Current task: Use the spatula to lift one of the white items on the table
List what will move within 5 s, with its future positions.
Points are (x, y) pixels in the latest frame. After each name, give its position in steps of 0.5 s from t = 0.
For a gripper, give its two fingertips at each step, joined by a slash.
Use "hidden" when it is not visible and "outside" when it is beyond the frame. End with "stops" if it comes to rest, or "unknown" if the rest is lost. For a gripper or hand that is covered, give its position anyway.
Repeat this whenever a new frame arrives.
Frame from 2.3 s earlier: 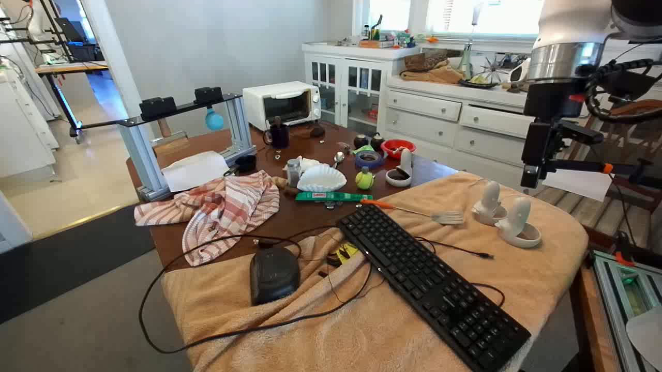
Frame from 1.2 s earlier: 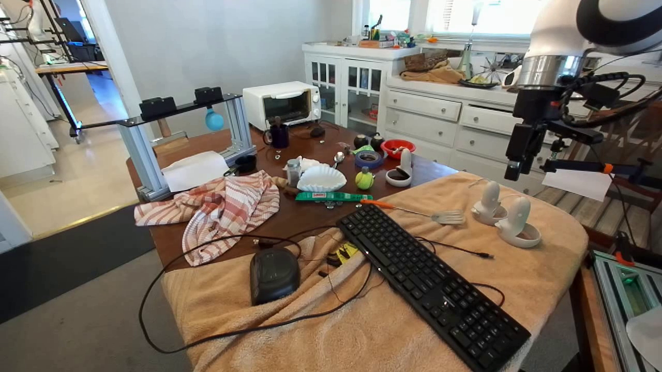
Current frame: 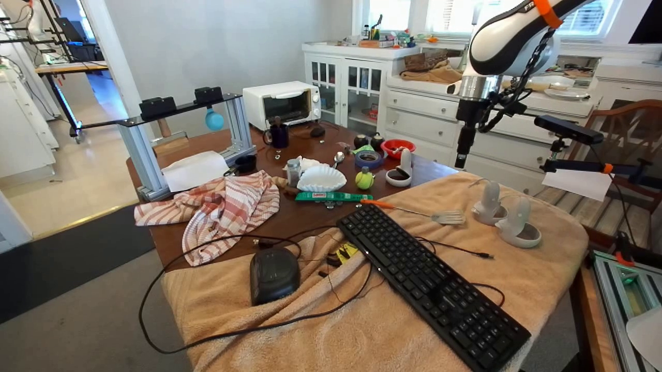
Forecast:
gripper: (461, 160)/(460, 168) (461, 160)/(459, 167) (437, 162)/(436, 171) (419, 175)/(418, 184) (413, 186)/(410, 197) (414, 195)/(412, 203) (409, 196)/(408, 205) (401, 202)/(401, 205) (398, 205)/(398, 208) stops

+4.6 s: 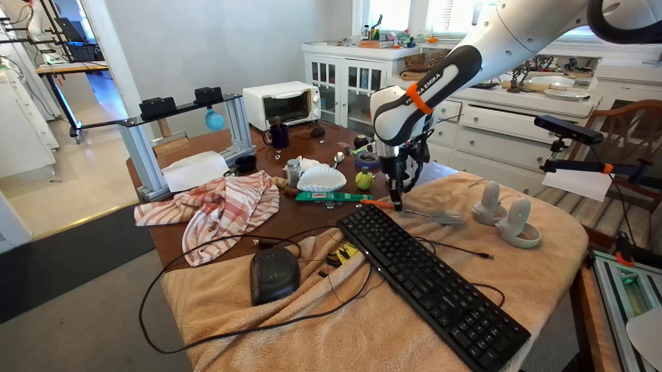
metal spatula with orange handle: (414, 212) (414, 212) (408, 201) (402, 190) (396, 180) (394, 184) (402, 184) (411, 182) (417, 187) (426, 187) (429, 189)
gripper: (400, 207)/(399, 210) (400, 209)/(400, 211) (400, 209)/(400, 210) (393, 191)/(393, 192) (382, 174)/(382, 175) (381, 175)/(381, 176) (389, 177)/(389, 178) (399, 173)/(399, 174) (404, 177)/(405, 178) (416, 179)/(416, 180) (419, 181)/(420, 182)

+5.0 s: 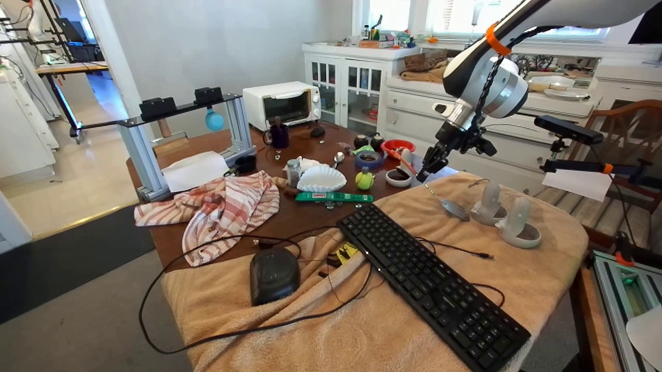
metal spatula with orange handle: (429, 189) (434, 192) (439, 197) (440, 198) (440, 198) (439, 198) (439, 197) (439, 194) (443, 194) (449, 198) (452, 200)
white VR controller: (489, 206) (490, 207) (492, 207) (493, 207) (493, 207) (493, 207) (492, 207) (494, 207) (496, 207) (500, 209) (503, 210)
white VR controller: (518, 226) (519, 226) (521, 227) (522, 227) (522, 227) (522, 227) (521, 227) (522, 227) (523, 228) (528, 231) (531, 233)
gripper: (419, 181)/(420, 182) (424, 185)/(424, 186) (428, 190)/(429, 191) (430, 191)/(430, 192) (429, 189)/(429, 189) (429, 192)/(430, 192) (428, 193)/(429, 194) (428, 189)/(429, 190) (433, 189)/(434, 190) (439, 192)/(439, 193) (442, 191)/(442, 192)

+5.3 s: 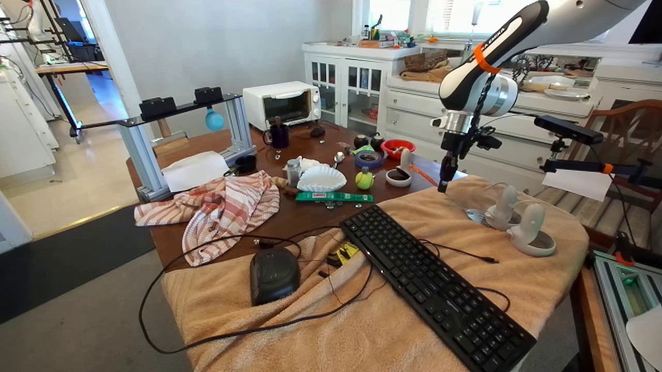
metal spatula with orange handle: (453, 200) (454, 200) (456, 201) (461, 205) (467, 208) (473, 210) (477, 211) (482, 213) (486, 212) (483, 209) (472, 205)
white VR controller: (504, 211) (504, 211) (505, 211) (511, 216) (518, 219) (523, 221) (526, 222) (527, 222) (527, 222) (512, 220) (488, 234)
white VR controller: (532, 234) (533, 234) (534, 234) (541, 239) (548, 244) (554, 249) stops
black keyboard: (437, 290) (437, 290) (437, 291) (442, 295) (445, 297) stops
gripper: (442, 192)/(442, 192) (444, 193)/(444, 193) (444, 193)/(444, 193) (450, 196)/(451, 197) (456, 199)/(456, 199) (461, 201)/(462, 201) (465, 201)/(466, 200) (471, 204)/(471, 204) (476, 206)/(476, 206) (465, 203)/(465, 203) (457, 201)/(457, 201)

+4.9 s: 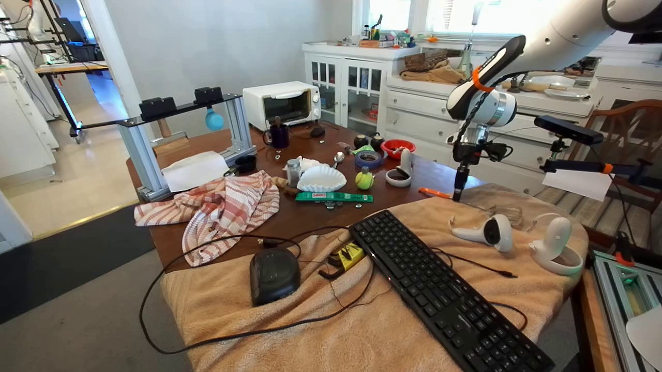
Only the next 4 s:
metal spatula with orange handle: (473, 206) (464, 200) (441, 178) (420, 177) (415, 189) stops
gripper: (457, 201)/(457, 201) (449, 195)/(449, 195) (430, 169)/(429, 168) (409, 152)/(409, 152) (400, 156)/(400, 155) (411, 148)/(409, 148) (423, 140)/(419, 149) (422, 140)/(418, 151) (433, 129)/(422, 140)

